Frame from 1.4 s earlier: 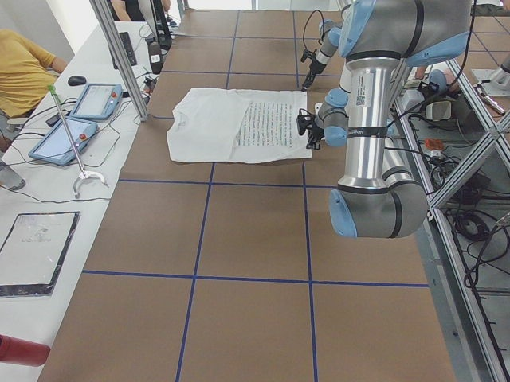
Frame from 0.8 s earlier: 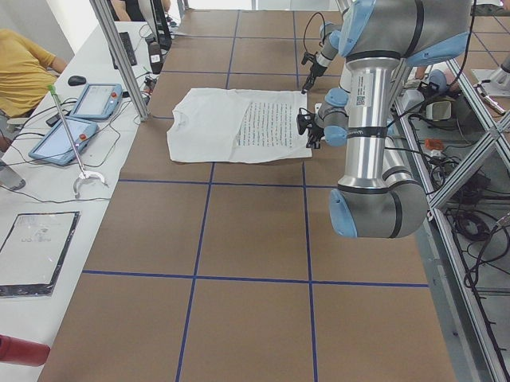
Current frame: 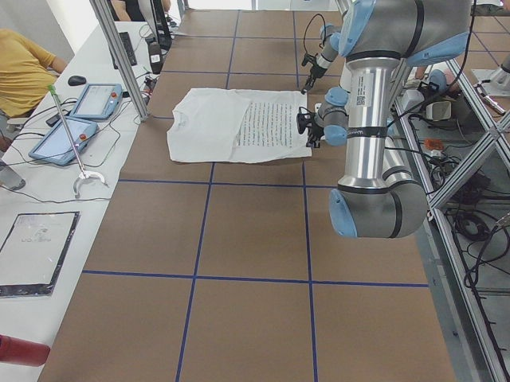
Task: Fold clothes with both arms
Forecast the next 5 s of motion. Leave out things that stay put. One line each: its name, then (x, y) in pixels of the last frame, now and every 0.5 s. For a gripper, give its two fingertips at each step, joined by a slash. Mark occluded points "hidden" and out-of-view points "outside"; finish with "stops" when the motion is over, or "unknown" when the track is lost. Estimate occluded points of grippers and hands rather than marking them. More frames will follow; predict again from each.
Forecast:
robot's left gripper: (307, 146)/(307, 146) (308, 140)/(308, 140) (316, 110)/(315, 110) (306, 91)/(306, 91) (271, 99)/(271, 99) (247, 108)/(247, 108) (223, 126)/(223, 126) (210, 143)/(210, 143) (208, 149)/(208, 148) (209, 147)/(209, 146) (219, 143)/(222, 135)
robot's right gripper: (302, 95)/(302, 93) (297, 90)/(297, 90) (302, 61)/(302, 61) (296, 46)/(296, 45) (265, 45)/(265, 45) (243, 54)/(243, 54) (229, 58)/(229, 57) (217, 69)/(217, 68) (215, 74)/(215, 73) (212, 80)/(212, 78) (211, 83)/(214, 73)

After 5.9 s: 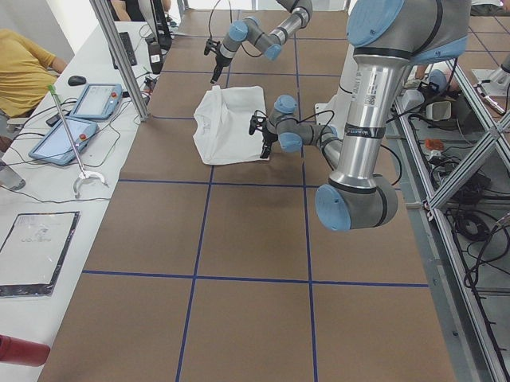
white printed T-shirt: (231, 127) (231, 126) (230, 127) (227, 132) (220, 139) (211, 144) (203, 146) (202, 146) (202, 146) (202, 146) (206, 142)
robot's left gripper: (262, 158)/(264, 143) (264, 154)/(265, 148) (265, 149)/(265, 149) (248, 160)/(248, 160) (207, 171)/(207, 171) (168, 167)/(168, 167) (149, 157)/(152, 154) (156, 157)/(167, 143) (158, 157)/(169, 143) stops
robot's right gripper: (212, 83)/(215, 72) (212, 83)/(215, 72) (212, 84)/(216, 72) (213, 84)/(216, 73) (215, 85)/(218, 74) (218, 87)/(221, 76) (218, 89)/(222, 78) (209, 104)/(215, 96) (206, 115)/(213, 109) (209, 117)/(213, 112) (210, 115)/(211, 115)

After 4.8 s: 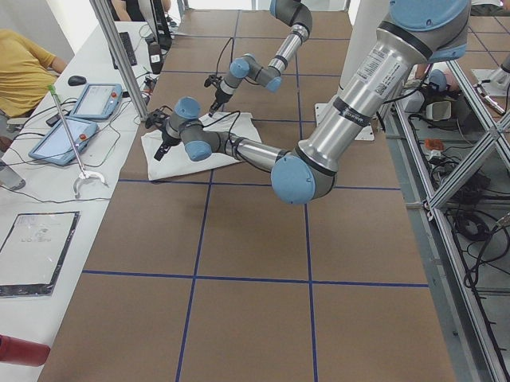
white printed T-shirt: (202, 146) (213, 135) (224, 124) (227, 120) stops
robot's right gripper: (210, 117)/(212, 114) (212, 112)/(212, 112) (234, 96)/(234, 96) (246, 89)/(247, 88) (239, 91)/(242, 82) (228, 102)/(233, 90) (224, 110)/(228, 99) (225, 110)/(227, 106) (226, 110)/(227, 107) (224, 106)/(224, 106) (223, 99)/(223, 99)

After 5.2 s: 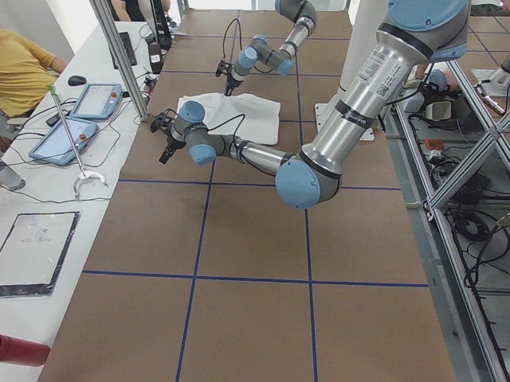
robot's left gripper: (163, 162)/(174, 148) (163, 162)/(174, 148) (163, 163)/(174, 148) (164, 162)/(174, 147) (165, 162)/(175, 147) (166, 164)/(176, 149) (166, 163)/(176, 148) (166, 162)/(176, 146) (167, 160)/(177, 145) (168, 157)/(179, 142) (170, 155)/(180, 139)
robot's right gripper: (226, 96)/(226, 96) (228, 93)/(229, 92) (230, 96)/(234, 88) (246, 104)/(250, 91) (261, 108)/(265, 94) (267, 106)/(270, 91) (271, 92)/(272, 76) (267, 84)/(267, 68) (240, 79)/(242, 66) (208, 91)/(212, 79) (201, 98)/(205, 87)

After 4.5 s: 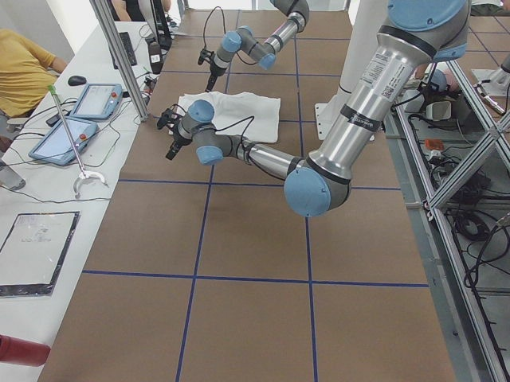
robot's left gripper: (169, 157)/(179, 141) (170, 155)/(180, 139) (171, 155)/(181, 139) (173, 155)/(183, 139) (188, 144)/(197, 128) (236, 137)/(239, 119) (263, 143)/(263, 127) (271, 144)/(271, 135) (272, 143)/(272, 136) (272, 142)/(272, 135) (271, 138)/(271, 138)
robot's right gripper: (208, 92)/(212, 80) (201, 98)/(205, 87) (202, 97)/(205, 85) (198, 87)/(200, 75) (208, 78)/(210, 69) (237, 66)/(239, 60) (244, 66)/(246, 60) stops

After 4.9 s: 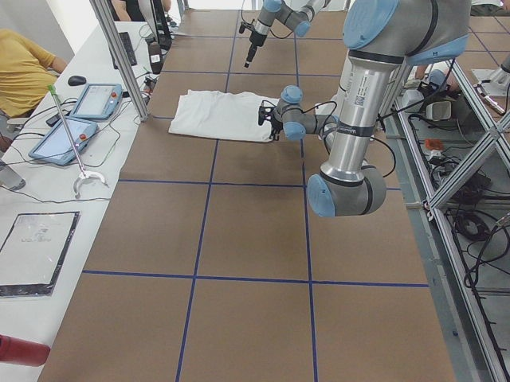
robot's right gripper: (246, 68)/(248, 61) (253, 77)/(258, 72) (268, 96)/(277, 91) (273, 104)/(283, 100) (270, 104)/(279, 102) (269, 110)/(278, 107) (269, 109)/(278, 106) (274, 105)/(275, 105) (270, 106)/(279, 104) stops

